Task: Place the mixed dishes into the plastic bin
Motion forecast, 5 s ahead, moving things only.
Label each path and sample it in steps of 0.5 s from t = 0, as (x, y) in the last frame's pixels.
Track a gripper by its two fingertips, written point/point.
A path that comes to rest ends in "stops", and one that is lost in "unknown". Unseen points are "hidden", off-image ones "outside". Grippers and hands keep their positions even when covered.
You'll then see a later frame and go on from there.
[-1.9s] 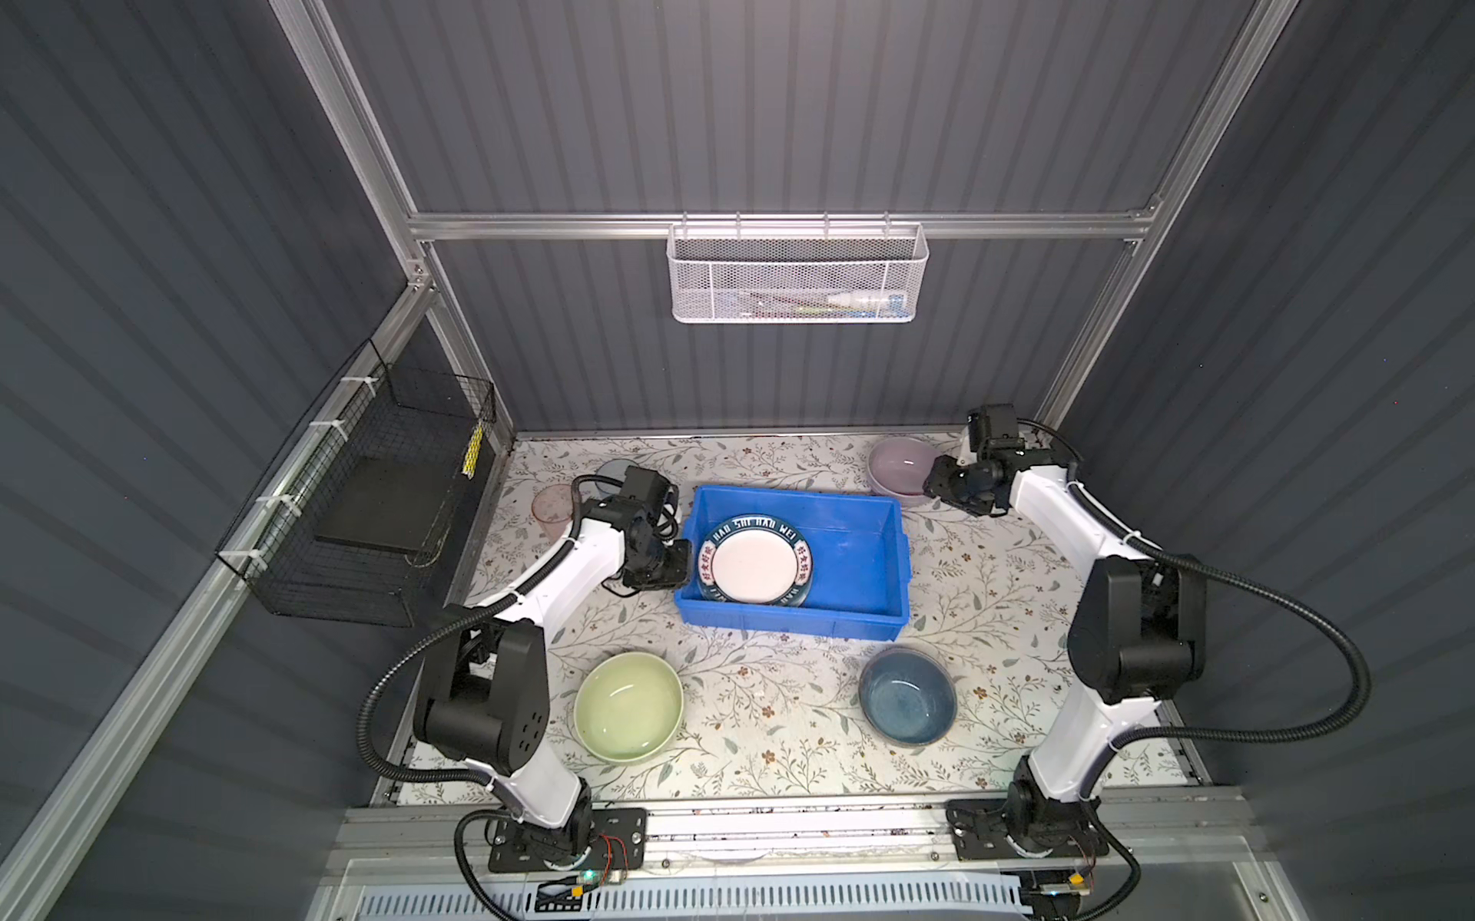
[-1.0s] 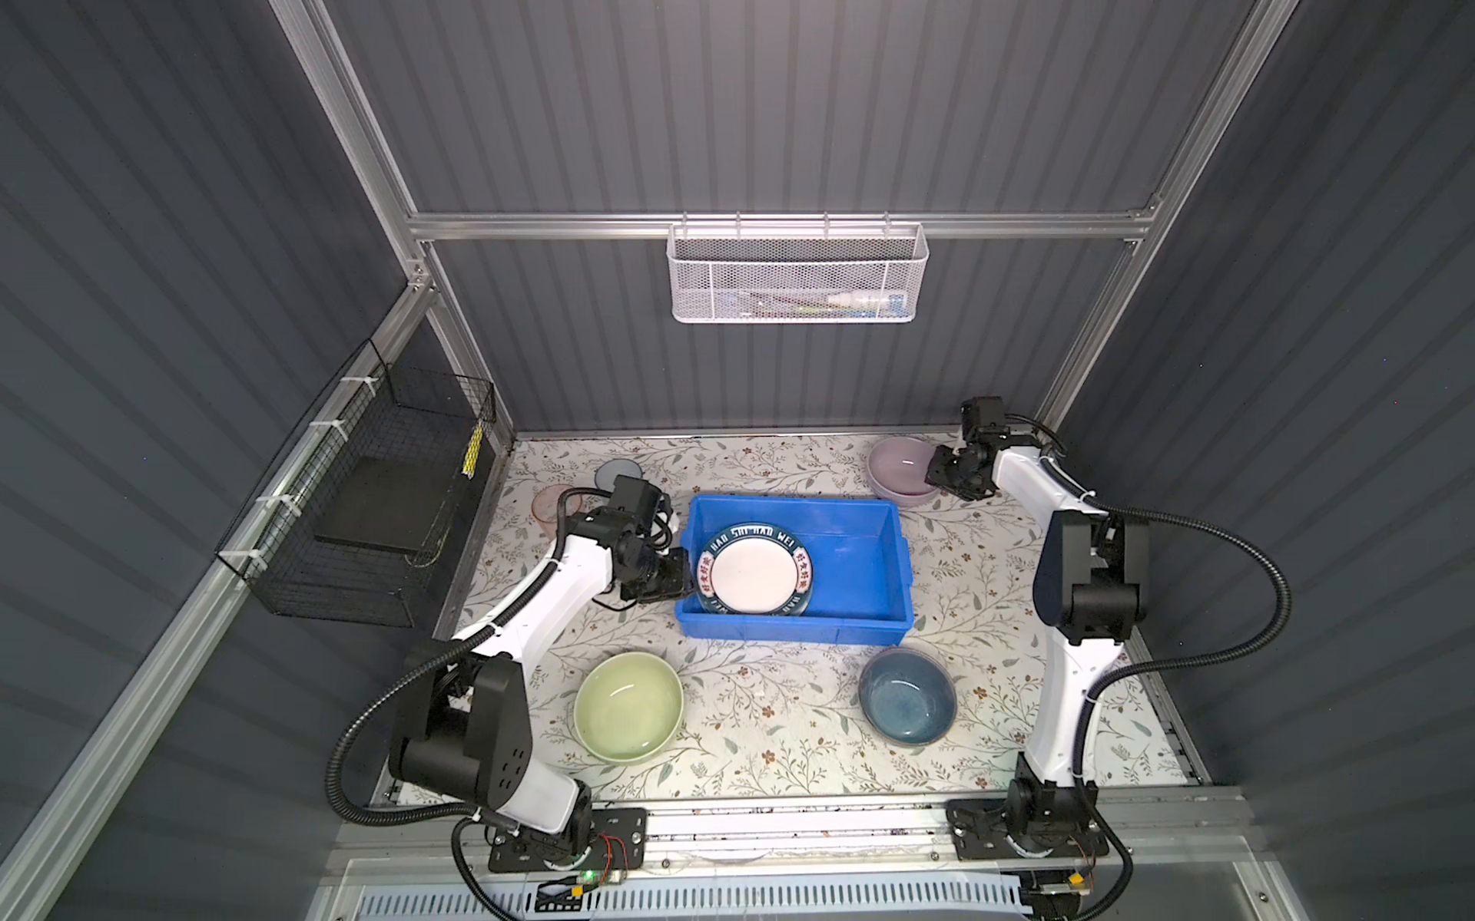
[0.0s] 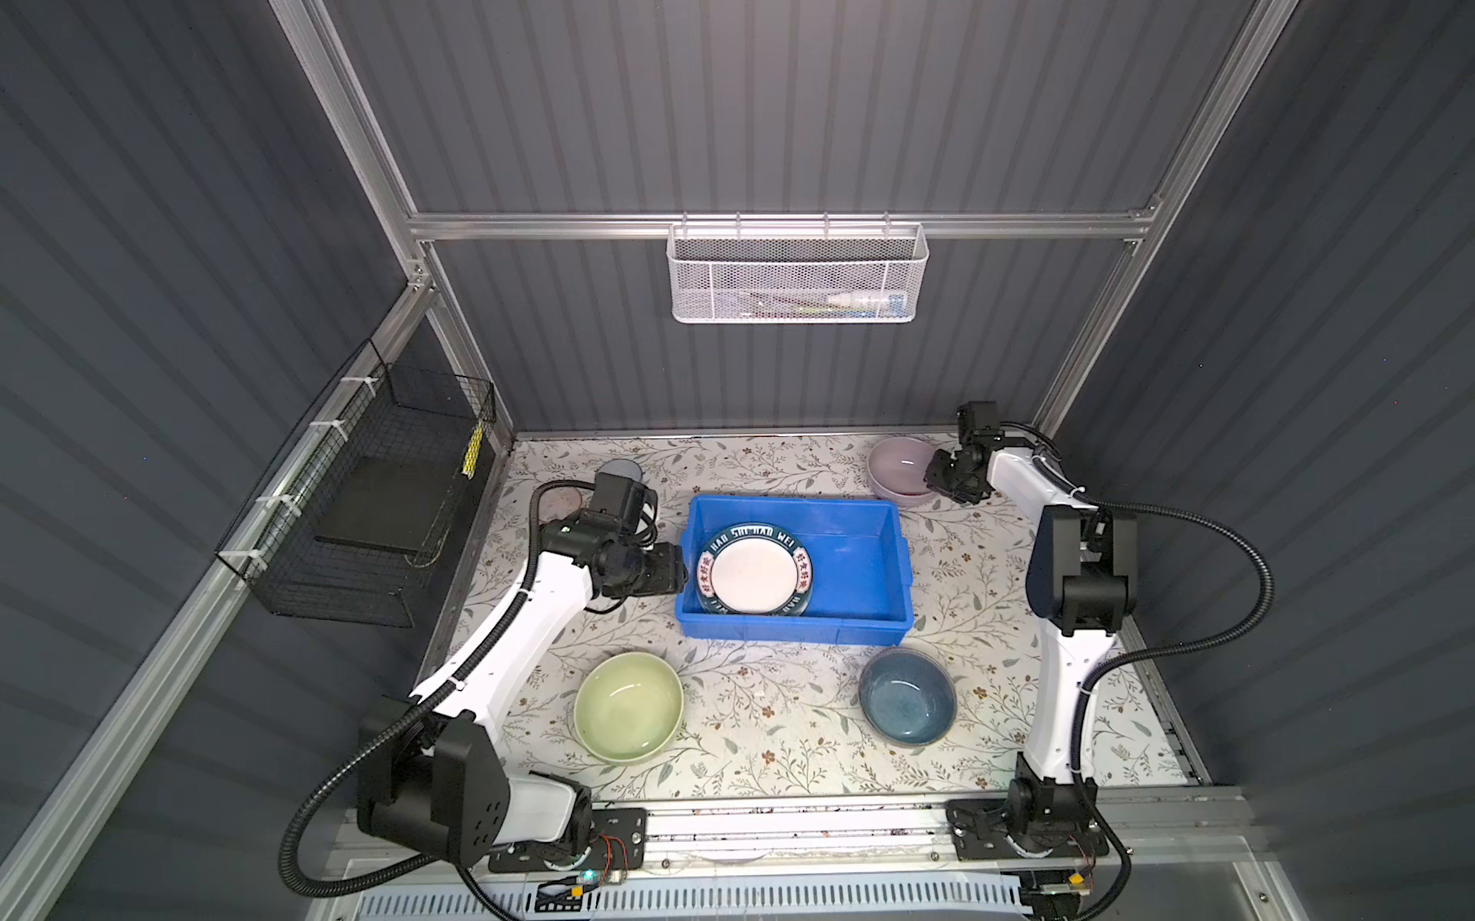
pink bowl: (903, 467) (903, 472) (910, 471) (927, 461) (920, 459) (818, 483) (763, 529) (747, 555) stops
robot's left gripper: (649, 580)/(686, 577) (646, 580)/(683, 576) (647, 580)/(683, 576) (645, 579)/(683, 575) (636, 578)/(683, 574) (623, 574)/(677, 570) (613, 577)/(670, 571) (611, 581)/(669, 575) (610, 580)/(669, 574) (609, 584)/(668, 577) (602, 607)/(661, 596)
robot's right gripper: (930, 483)/(942, 489) (931, 490)/(937, 493) (938, 499)/(941, 501) (971, 501)/(973, 503) (963, 473)/(966, 474) (851, 482)/(854, 482) (791, 531)/(794, 531) (784, 541)/(787, 540) stops

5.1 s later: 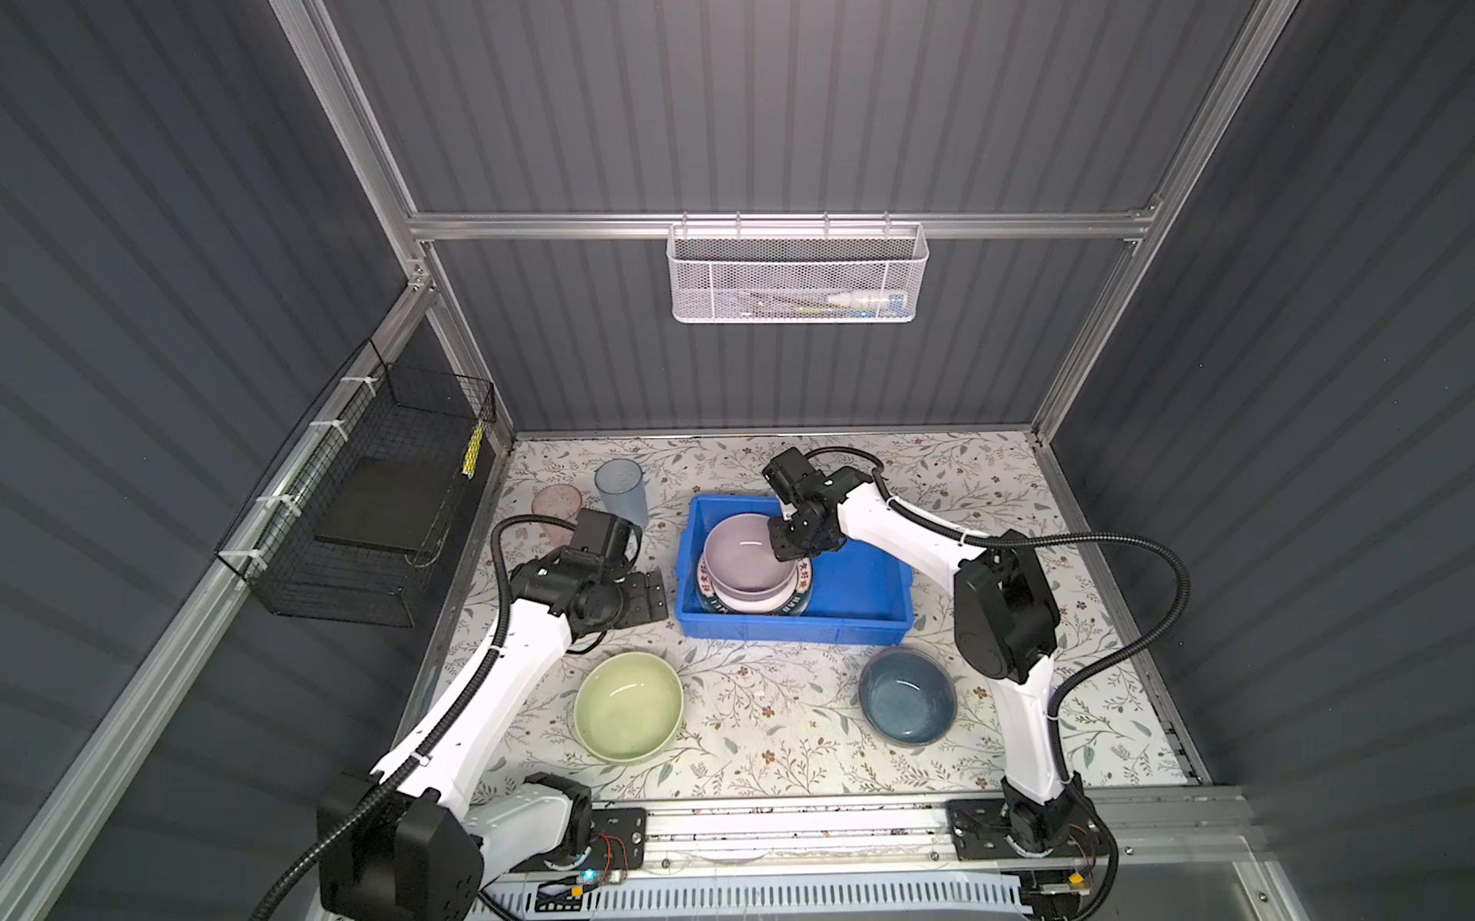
light green bowl: (629, 707) (629, 707) (629, 707) (629, 707) (629, 707) (629, 707) (632, 706) (639, 700) (647, 688) (635, 665) (644, 598)
robot's left gripper: (601, 614)/(659, 602) (600, 635)/(656, 620) (604, 652)/(656, 637) (585, 679)/(635, 659) (558, 729)/(603, 705) (566, 739)/(602, 717) (583, 737)/(605, 723) (596, 732)/(605, 726) (598, 722)/(602, 720) (583, 693)/(587, 692) (573, 627)/(577, 626)
robot's right gripper: (786, 550)/(789, 549) (774, 547)/(796, 543) (788, 517)/(822, 510) (812, 545)/(847, 539) (813, 545)/(848, 540) (822, 545)/(856, 541) (825, 540)/(858, 537) (829, 541)/(862, 539) (840, 534)/(876, 533) (848, 539)/(885, 539) (853, 542)/(893, 543)

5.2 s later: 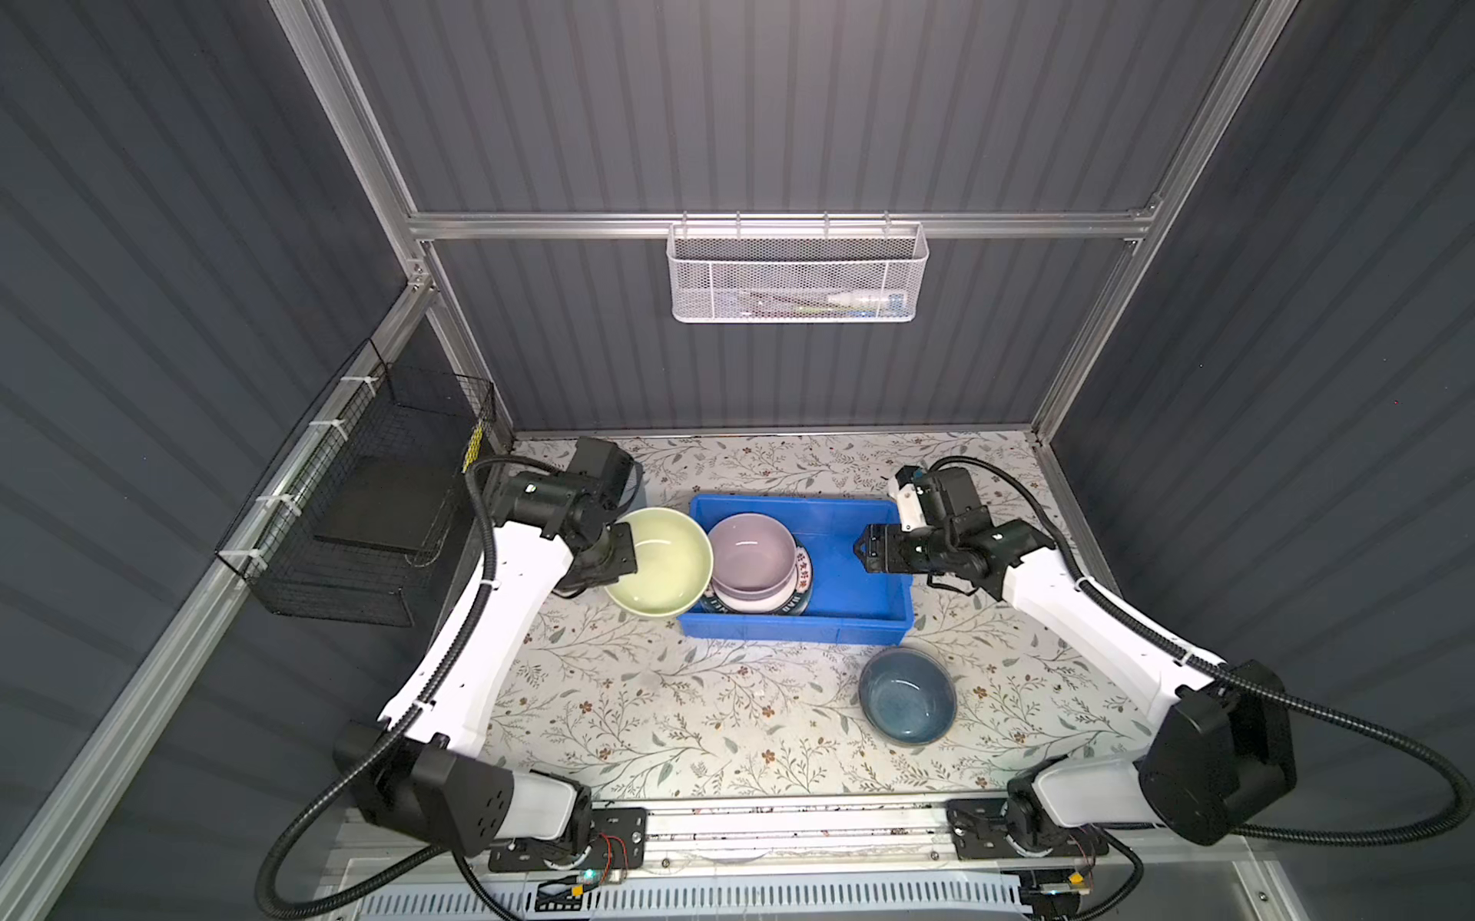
light green bowl: (657, 562) (698, 544) (738, 526) (748, 532) (749, 541) stops
robot's left gripper: (600, 575)/(603, 575) (663, 531)/(666, 531) (694, 521)/(696, 521) (709, 535)/(712, 535) (705, 538)/(708, 538) (705, 541)/(708, 541) (705, 542)/(709, 542) (704, 538)/(718, 539) (676, 524)/(714, 525) (641, 538)/(689, 539) (625, 550)/(674, 551)
robot's right gripper: (856, 548)/(897, 549) (872, 558)/(916, 559) (879, 566)/(925, 569) (882, 570)/(928, 574) (882, 571)/(929, 575) (882, 571)/(928, 575) (881, 574)/(927, 578) (881, 575)/(927, 580) (896, 596)/(943, 601) (918, 649)/(959, 657) (925, 674)/(946, 680)

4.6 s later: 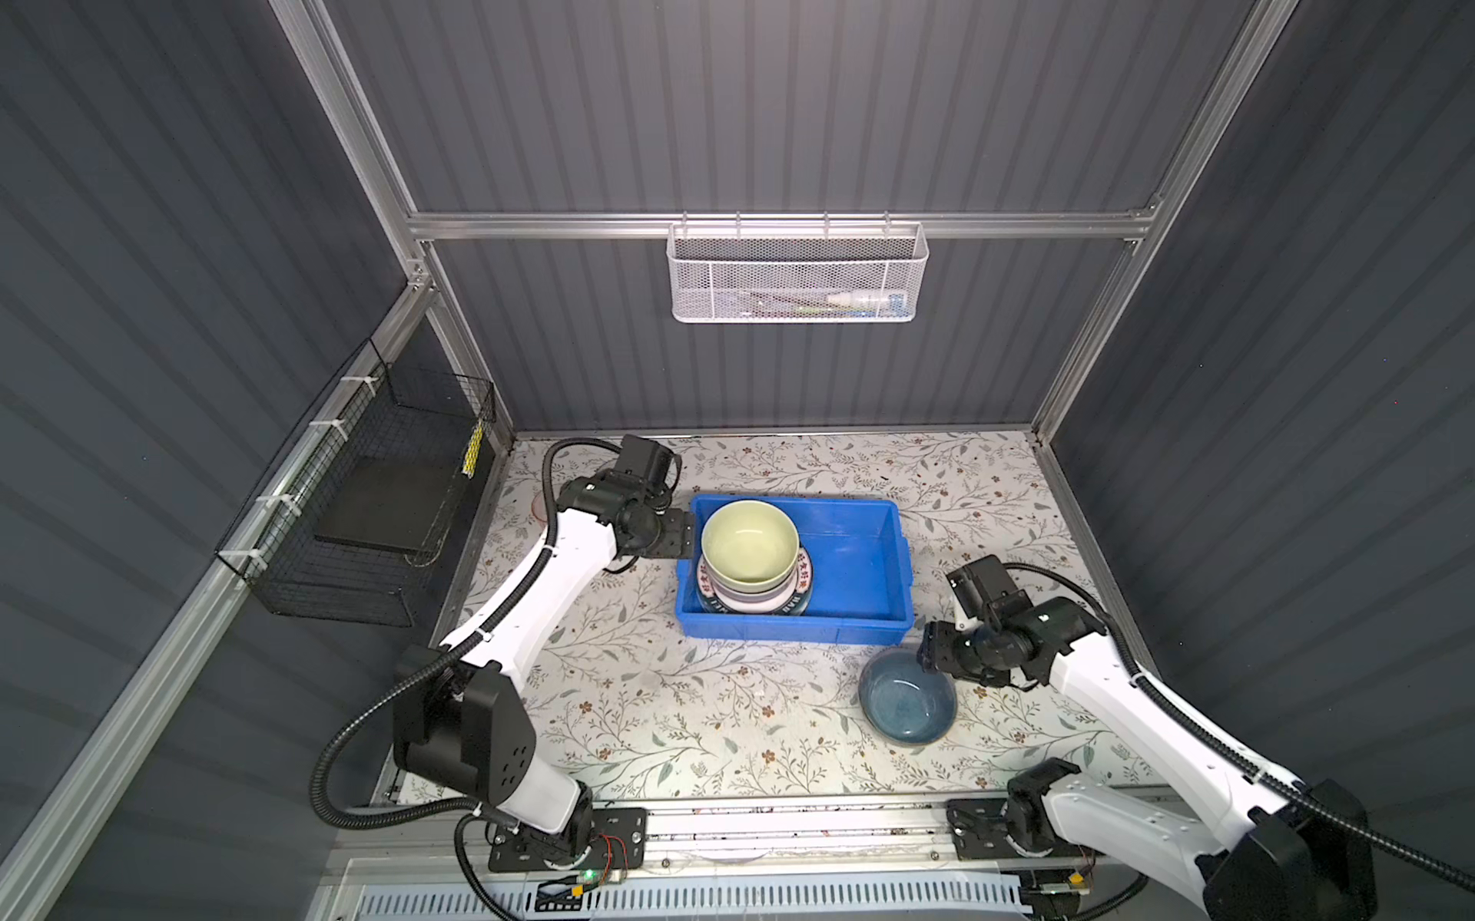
dark blue bowl: (906, 695) (901, 695) (890, 684) (879, 683) (868, 666) (841, 602) (804, 550) (775, 522) (760, 533) (751, 539) (751, 541)
robot's left gripper: (637, 541)/(686, 541) (622, 552)/(672, 553) (618, 557)/(668, 558) (615, 555)/(666, 556) (613, 551)/(663, 552) (614, 562)/(663, 564) (605, 568)/(656, 570) stops
robot's right gripper: (921, 657)/(959, 665) (926, 676)/(944, 681) (929, 682)/(932, 683) (918, 691)/(921, 691) (913, 676)/(916, 676) (876, 585)/(879, 585) (835, 522)/(838, 521) (803, 514)/(805, 513) (789, 530)/(791, 530) stops

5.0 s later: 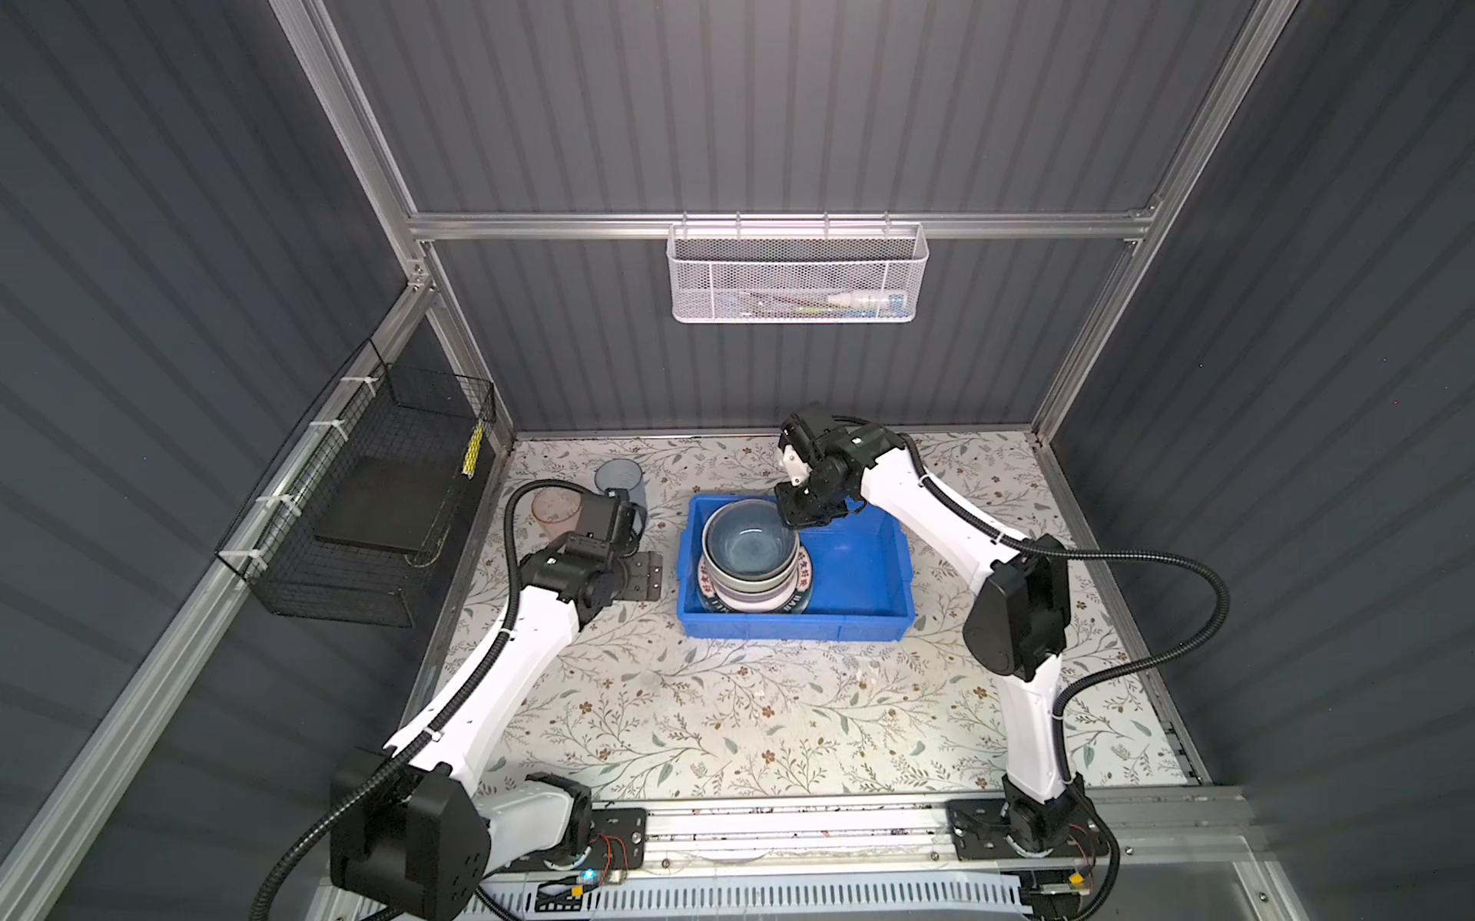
translucent blue cup: (622, 495) hidden hidden (622, 495) (622, 495) (622, 495) (624, 497) (628, 497) (629, 494) (663, 481) (707, 475)
robot's left gripper: (595, 568)/(649, 571) (594, 568)/(648, 571) (603, 537)/(648, 537) (597, 489)/(631, 486) (595, 475)/(618, 473) (588, 477)/(609, 477) (592, 486)/(606, 486) (601, 487)/(605, 487) (603, 485)/(605, 485) (596, 460)/(598, 460) (672, 463)/(674, 464)
robot's right gripper: (782, 524)/(790, 523) (780, 523)/(790, 522) (795, 528)/(821, 523) (805, 569)/(842, 563) (816, 590)/(854, 583) (818, 589)/(855, 582) (823, 586)/(861, 579) (824, 586)/(862, 580) (825, 584)/(863, 577) (813, 550)/(847, 543) (805, 512)/(836, 508)

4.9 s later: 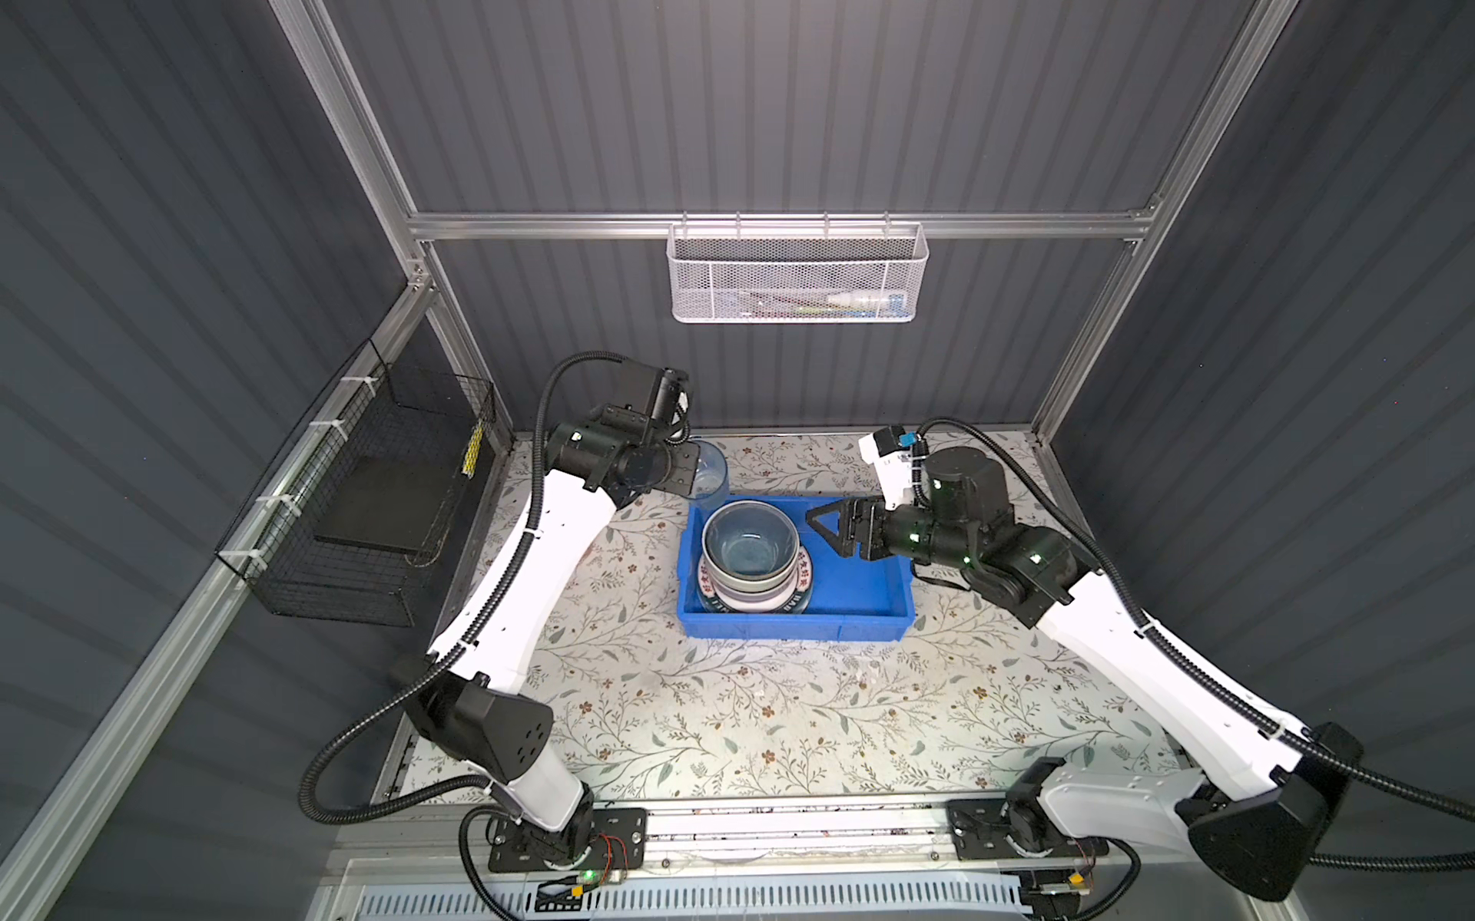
translucent blue cup: (703, 474) (732, 482) (755, 488) (758, 487) (762, 484) (761, 488) (767, 484) (778, 491) (797, 499) (842, 508) (858, 521)
robot's left gripper: (668, 462)/(670, 463) (708, 475)/(710, 475) (729, 476)/(730, 476) (735, 481)/(736, 482) (732, 468)/(733, 469) (732, 468)/(735, 469) (739, 464)/(745, 465) (742, 471)/(757, 476) (720, 477)/(757, 489) (670, 482)/(729, 496) (622, 504)/(682, 505)
robot's right gripper: (807, 518)/(838, 513) (797, 490)/(822, 488) (779, 478)/(803, 475) (767, 477)/(791, 473) (768, 472)/(787, 467) (772, 470)/(781, 467) (783, 473)/(787, 472) (793, 480)/(796, 480) (822, 490)/(825, 489) (874, 498)/(877, 498) (889, 512)/(891, 512)

